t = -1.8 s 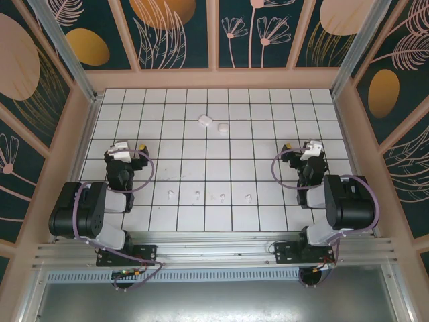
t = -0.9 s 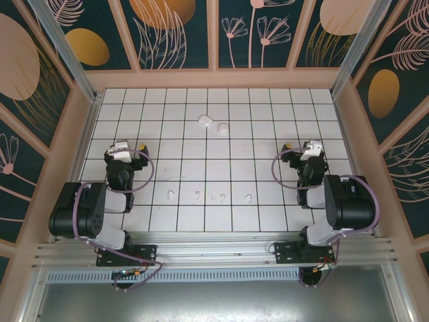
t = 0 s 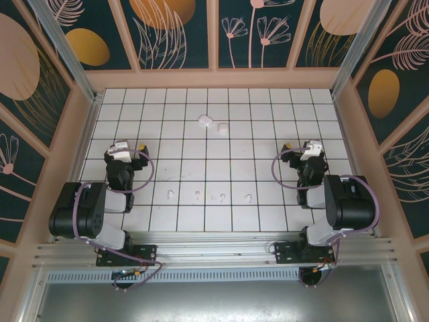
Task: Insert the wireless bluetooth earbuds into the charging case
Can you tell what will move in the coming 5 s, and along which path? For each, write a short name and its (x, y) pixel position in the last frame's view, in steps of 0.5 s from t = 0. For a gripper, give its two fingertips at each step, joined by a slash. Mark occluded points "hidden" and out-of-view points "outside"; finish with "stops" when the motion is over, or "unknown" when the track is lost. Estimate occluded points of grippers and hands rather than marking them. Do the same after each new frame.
white earbud charging case: (223, 127) (223, 127) (223, 127) (223, 127) (223, 127) (223, 127) (223, 127) hidden (227, 156) hidden hidden
robot's left gripper: (117, 148)/(140, 145) (116, 142)/(140, 140) (113, 124)/(136, 118) (163, 136)/(184, 135) (168, 142)/(189, 142) (166, 144)/(187, 143) (167, 143)/(188, 144) (165, 145)/(186, 145) (164, 154)/(185, 153) (165, 162)/(185, 161) (167, 160)/(187, 160)
robot's right gripper: (289, 144)/(312, 147) (288, 140)/(310, 143) (268, 97)/(289, 103) (222, 120)/(241, 123) (220, 115)/(238, 119) (219, 120)/(234, 123) (220, 124)/(232, 126) (223, 128)/(231, 128) (226, 150)/(234, 150) (220, 158)/(236, 160) (224, 159)/(234, 159)

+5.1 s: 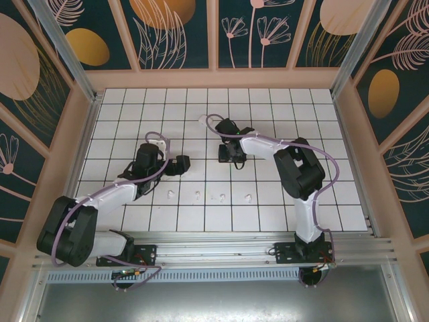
white earbud charging case: hidden (219, 134) (219, 137) (217, 142) (216, 143) (208, 128) (205, 114) (203, 108) (204, 109) (206, 117) (209, 129)
robot's left gripper: (168, 159)/(187, 159) (191, 132)/(202, 134) (206, 132)/(212, 133) (213, 141)/(218, 142) (216, 143)/(217, 143) (205, 121)/(206, 122) (202, 106)/(202, 106) (200, 105)/(200, 105) (200, 107)/(200, 108) (200, 110)/(205, 112) (181, 115)/(196, 126)
robot's right gripper: (224, 159)/(234, 159) (219, 138)/(228, 134) (215, 147)/(222, 139) (213, 152)/(218, 141) (213, 153)/(220, 139) (233, 112)/(244, 107) (215, 108)/(219, 107) (210, 107)/(212, 105) (206, 108)/(207, 107) (215, 104)/(216, 104) (223, 114)/(225, 112)

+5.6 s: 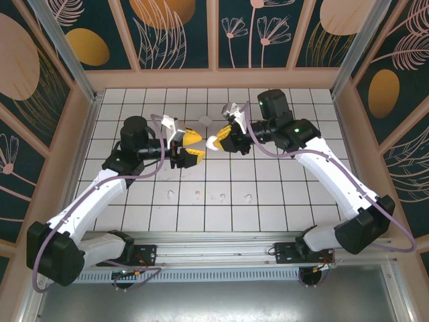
white earbud charging case: (213, 143) (213, 144) (213, 147) (211, 150) (210, 151) (208, 154) (205, 161) (200, 160) (199, 159) (198, 158) (193, 158)
robot's left gripper: (201, 139)/(205, 152) (211, 142)/(211, 150) (213, 147)/(213, 153) (210, 153)/(211, 157) (211, 152)/(211, 158) (211, 155)/(211, 156) (205, 164)/(205, 165) (201, 162)/(201, 164) (199, 159)/(200, 161) (200, 162)/(201, 164) (193, 160)/(194, 161)
robot's right gripper: (216, 143)/(217, 139) (216, 145)/(217, 142) (216, 146)/(217, 142) (214, 151)/(214, 148) (212, 151)/(213, 147) (212, 153)/(213, 149) (218, 148)/(221, 138) (205, 163)/(208, 155) (204, 158)/(207, 152) (206, 151)/(209, 145) (221, 149)/(228, 146)

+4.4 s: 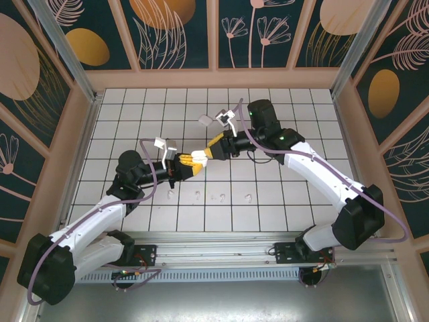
white earbud charging case: (199, 158) (195, 158) (184, 160) stops
robot's left gripper: (200, 162)/(201, 164) (196, 160)/(197, 161) (185, 162)/(186, 164) (182, 165)/(183, 166) stops
robot's right gripper: (206, 151)/(209, 146) (217, 148)/(223, 143) (210, 171)/(218, 171) (215, 179)/(221, 179) (205, 188)/(211, 189) (199, 191)/(204, 192) (198, 193)/(203, 193) (196, 194)/(201, 194) (194, 192)/(199, 192) (193, 194)/(197, 194) (197, 191)/(198, 191)

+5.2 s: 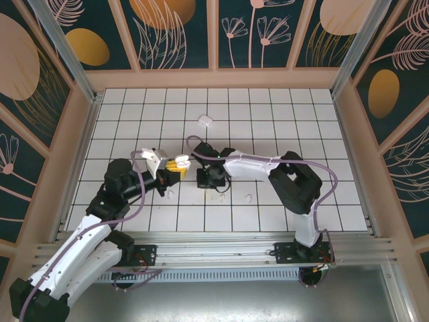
white earbud charging case: (182, 162) (183, 162) (184, 162) (184, 162) (196, 164) (201, 164) (204, 163) (205, 161) (208, 157) (215, 147) (220, 143)
robot's left gripper: (183, 166)/(184, 167) (184, 166)/(185, 167) (184, 165)/(185, 167) (184, 165)/(185, 166) (196, 168)/(197, 169) (204, 167)/(205, 168) (204, 166)/(205, 168) (204, 166)/(205, 167) (207, 160)/(208, 162) (218, 150)/(219, 151) (225, 146)/(226, 147)
robot's right gripper: (205, 185)/(206, 185) (238, 165)/(239, 165) (235, 167)/(240, 166) (230, 169)/(237, 169) (237, 163)/(243, 165) (231, 162)/(236, 164) (233, 166)/(236, 167) (238, 167)/(239, 167) (242, 148)/(242, 148) (238, 134)/(239, 134) (229, 135)/(229, 135)

